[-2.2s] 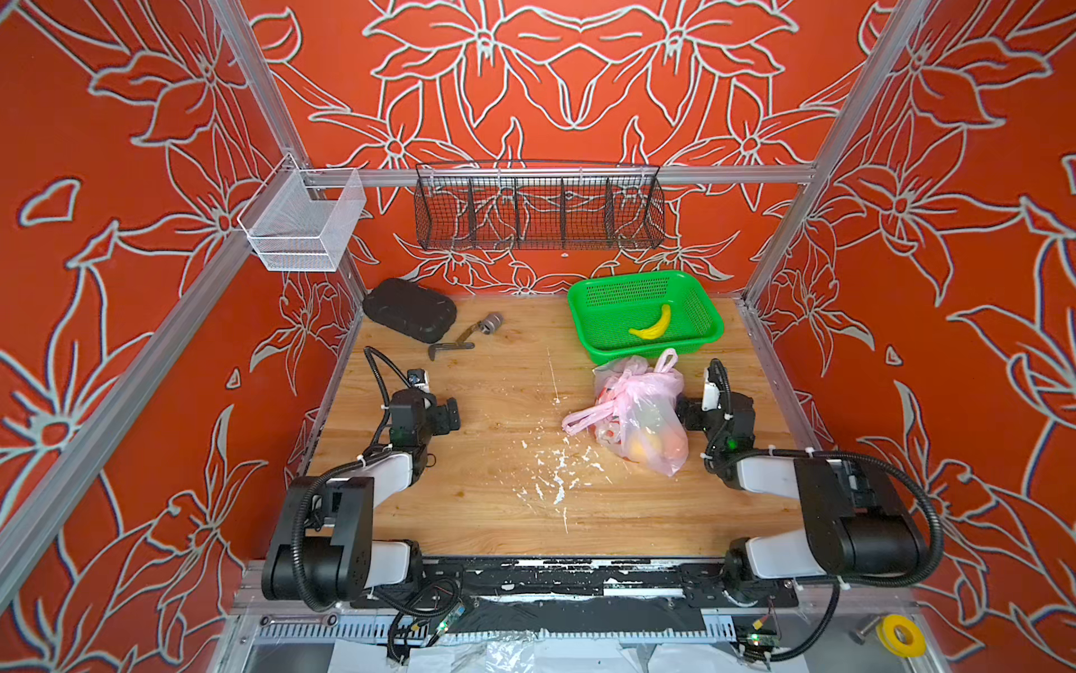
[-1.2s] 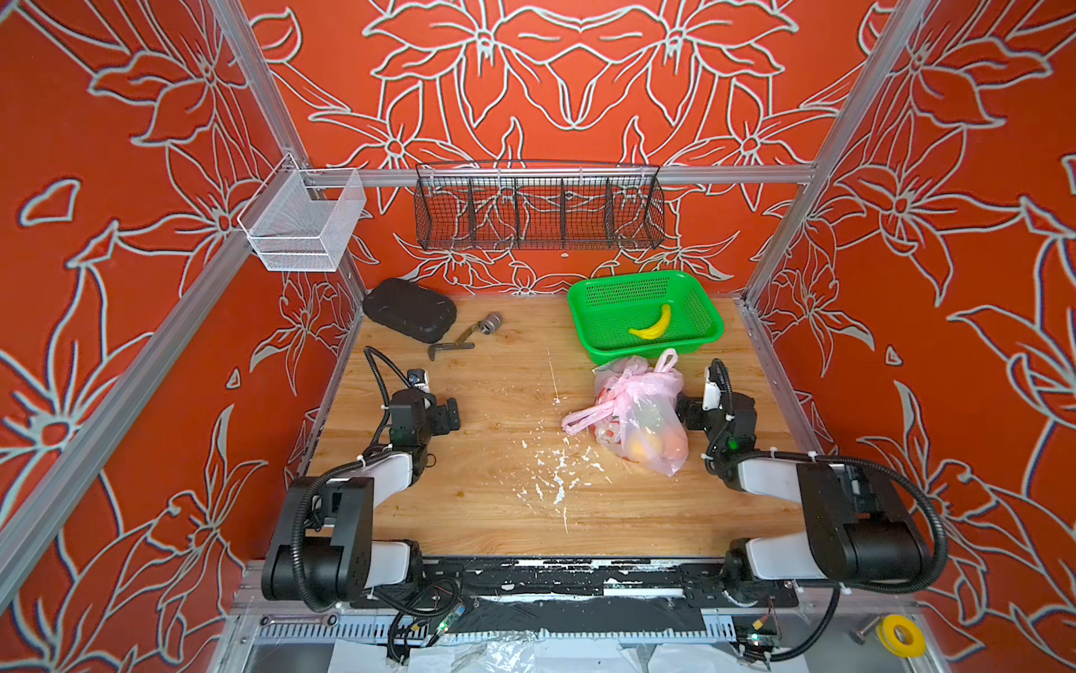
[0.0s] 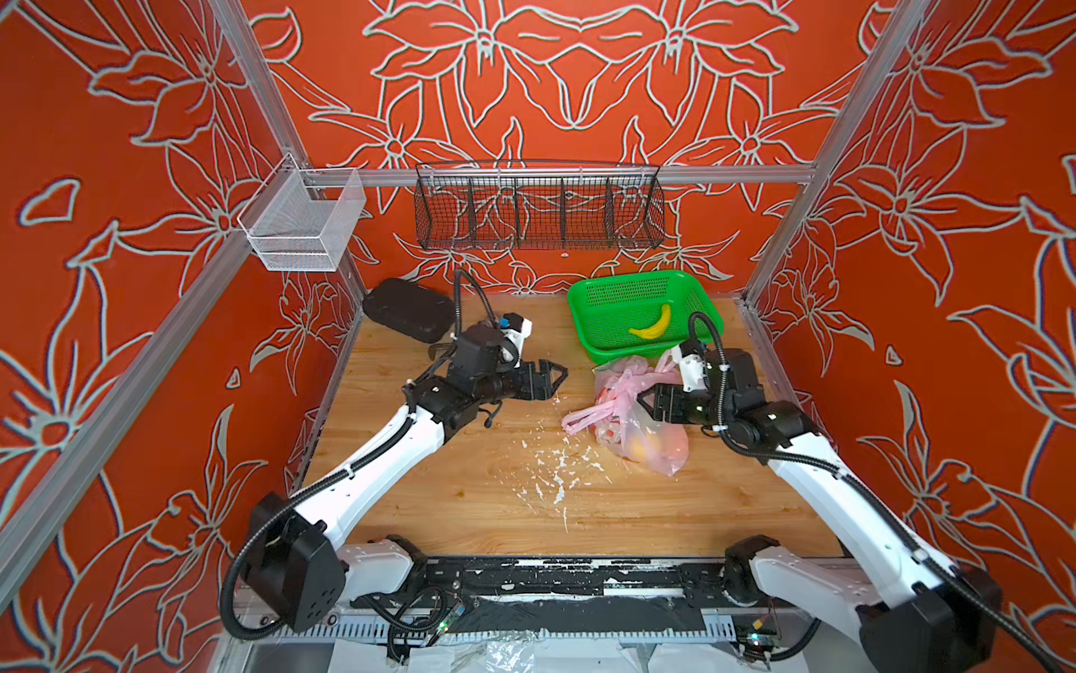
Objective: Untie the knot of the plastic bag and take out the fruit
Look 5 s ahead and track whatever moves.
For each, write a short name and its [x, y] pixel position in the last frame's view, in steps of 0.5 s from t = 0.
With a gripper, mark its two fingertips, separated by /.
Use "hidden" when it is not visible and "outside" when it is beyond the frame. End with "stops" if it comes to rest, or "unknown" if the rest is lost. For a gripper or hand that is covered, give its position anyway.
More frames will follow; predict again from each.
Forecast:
left gripper: [568, 374]/[557, 362] [592, 389]/[580, 374] [615, 388]/[608, 375] [631, 390]/[629, 379] [636, 396]/[636, 389] [618, 394]/[618, 388] [630, 386]/[631, 378] [642, 382]/[644, 373] [625, 394]/[631, 386] [606, 388]/[609, 381] [582, 380]/[583, 373]
right gripper: [637, 399]/[656, 385] [619, 405]/[632, 390] [633, 414]/[644, 404] [644, 419]/[652, 413] [648, 419]/[654, 415] [668, 424]/[673, 419] [659, 413]/[669, 406] [648, 404]/[662, 393] [654, 411]/[664, 402] [673, 417]/[678, 411] [688, 417]/[696, 412]

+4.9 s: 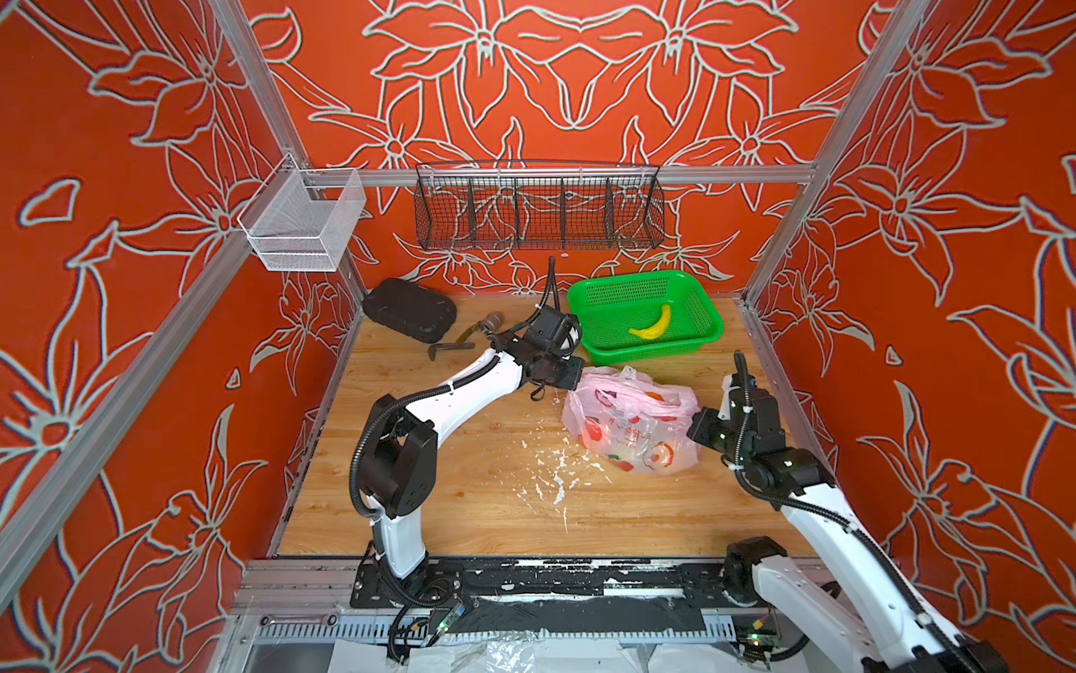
pink plastic bag: [632, 419] [630, 417] [625, 417] [622, 417] [620, 416] [620, 413] [620, 412] [620, 412] [617, 412] [602, 413] [588, 415]
left gripper: [582, 380]/[583, 374] [582, 379]/[583, 372] [580, 379]/[582, 372] [575, 381]/[577, 374] [575, 390]/[572, 382] [593, 406]/[579, 396] [611, 461]/[606, 439] [626, 458]/[623, 438] [597, 415]/[595, 409] [557, 358]/[553, 354] [546, 350]/[540, 344]
right gripper: [689, 424]/[694, 417] [681, 390]/[703, 389] [647, 406]/[665, 386] [640, 415]/[650, 397] [656, 407]/[661, 396] [664, 378]/[669, 373] [664, 372]/[669, 368] [664, 372]/[669, 368] [662, 379]/[667, 376] [640, 415]/[645, 411] [606, 443]/[615, 438]

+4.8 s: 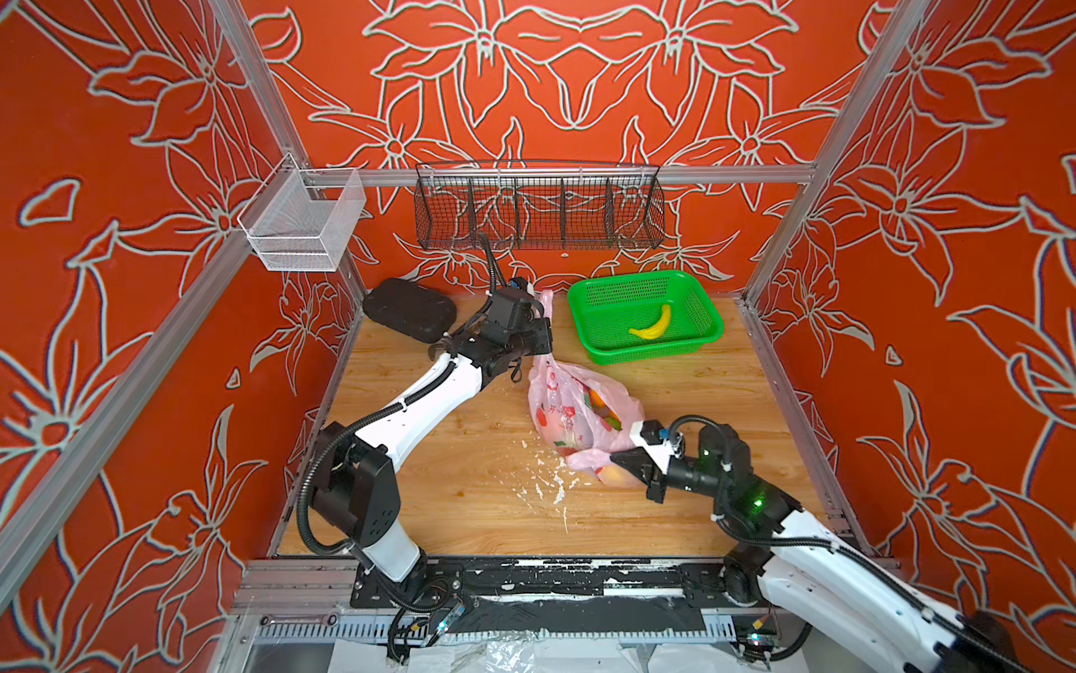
left gripper: [545, 343]/[541, 340] [548, 361]/[538, 351] [551, 378]/[534, 363] [563, 400]/[551, 384] [557, 406]/[553, 397] [545, 430]/[543, 424] [531, 456]/[528, 450] [552, 399]/[543, 384] [566, 370]/[559, 351] [537, 372]/[533, 363] [532, 368]/[523, 354]
right gripper: [610, 458]/[615, 453] [600, 421]/[615, 415] [589, 384]/[615, 378] [590, 380]/[607, 370] [606, 380]/[612, 371] [623, 354]/[624, 347] [618, 321]/[619, 314] [621, 315]/[633, 303] [582, 356]/[593, 339] [612, 382]/[615, 371] [644, 427]/[647, 419]

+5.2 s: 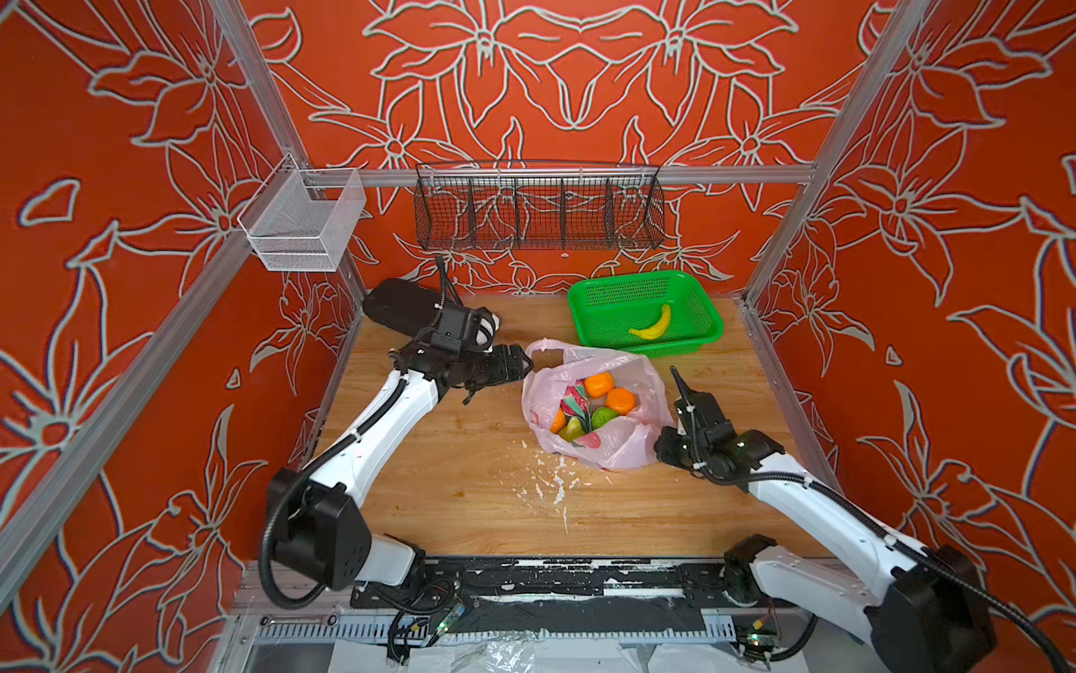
pink plastic bag: [597, 405] [590, 399] [590, 402] [589, 407] [589, 411] [583, 421] stops
left gripper: [533, 365]/[521, 348] [560, 377]/[548, 357] [562, 397]/[555, 379] [565, 393]/[564, 379] [569, 389]/[573, 379] [550, 361]/[553, 351] [557, 380]/[552, 360] [543, 421]/[540, 405] [536, 438]/[535, 431] [530, 445]/[530, 438] [525, 449]/[525, 442]
right gripper: [656, 448]/[659, 441] [656, 389]/[672, 379] [587, 353]/[600, 336] [596, 395]/[607, 379] [605, 436]/[614, 422] [608, 479]/[612, 469] [594, 446]/[606, 427] [574, 432]/[579, 411] [560, 467]/[564, 449] [558, 456]/[561, 438] [558, 441]/[560, 421]

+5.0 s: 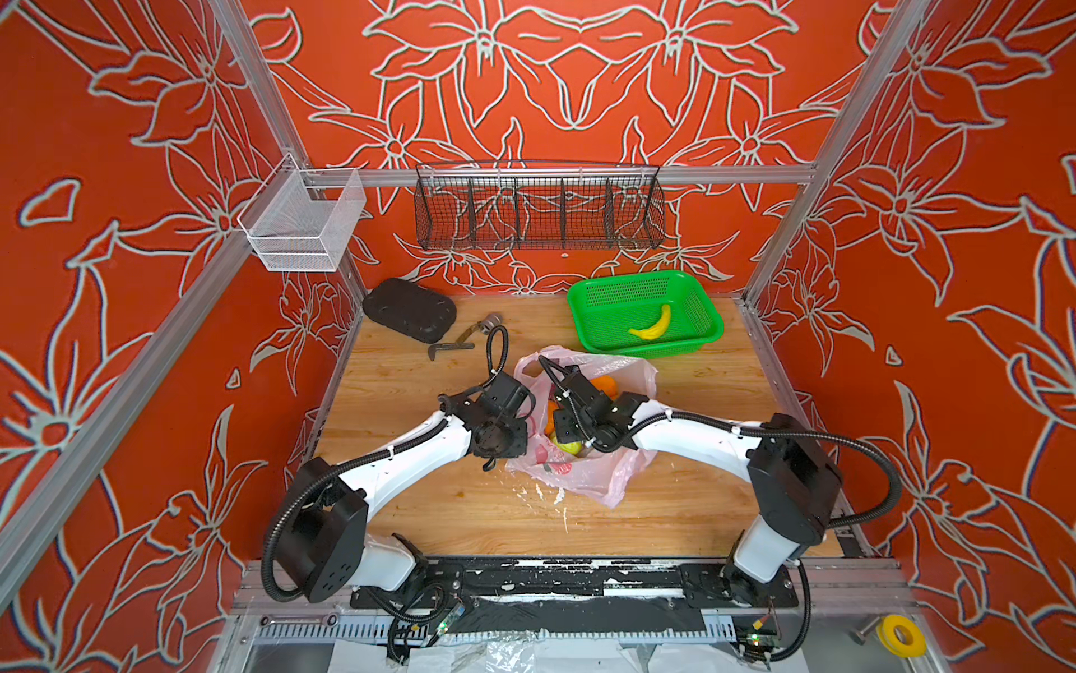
yellow-green pear: [570, 442] [570, 442] [568, 439] [571, 414] [600, 363] [639, 310] [675, 303] [681, 323] [688, 343] stops
left gripper: [525, 449]/[525, 442] [526, 448]/[526, 438] [533, 441]/[529, 423] [541, 423]/[528, 411] [554, 406]/[537, 396] [568, 393]/[549, 381] [577, 386]/[558, 365] [580, 384]/[560, 360] [579, 384]/[559, 360] [577, 387]/[558, 365] [586, 407]/[574, 387]
right gripper: [558, 441]/[560, 421] [560, 442]/[563, 422] [566, 439]/[570, 422] [573, 417]/[575, 397] [605, 367]/[605, 347] [645, 315]/[643, 295] [679, 304]/[677, 289] [683, 321]/[680, 309] [692, 340]/[688, 327] [699, 339]/[695, 324] [683, 344]/[686, 330]

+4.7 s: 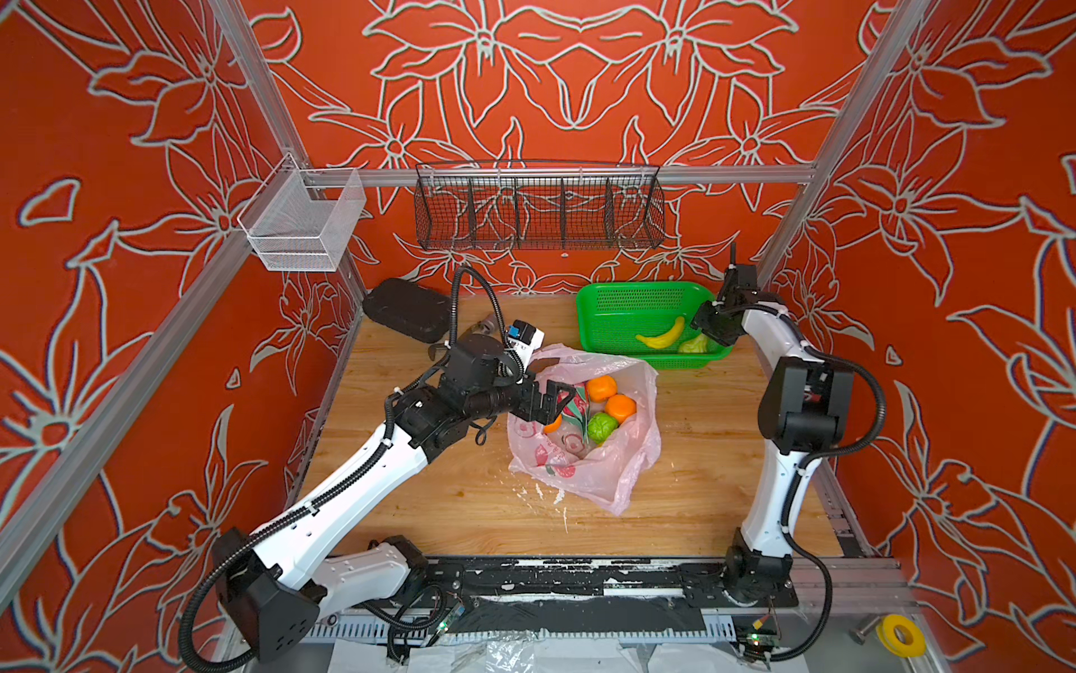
pink plastic bag: [585, 427] [585, 427] [585, 427] [590, 432] [592, 435] [593, 435] [596, 438] [602, 442] stops
left gripper: [577, 390]/[558, 368] [593, 422]/[587, 403] [608, 459]/[613, 442] [621, 500]/[627, 489] [627, 492]/[620, 480] [612, 460]/[606, 442] [605, 439]/[609, 418] [619, 436]/[623, 414] [631, 435]/[637, 413] [642, 435]/[649, 413] [636, 438]/[645, 417]
right gripper: [699, 335]/[694, 320] [670, 352]/[679, 339] [639, 376]/[660, 364] [625, 398]/[645, 383] [625, 398]/[645, 383] [620, 419]/[638, 402] [620, 448]/[635, 431] [631, 458]/[644, 440] stops

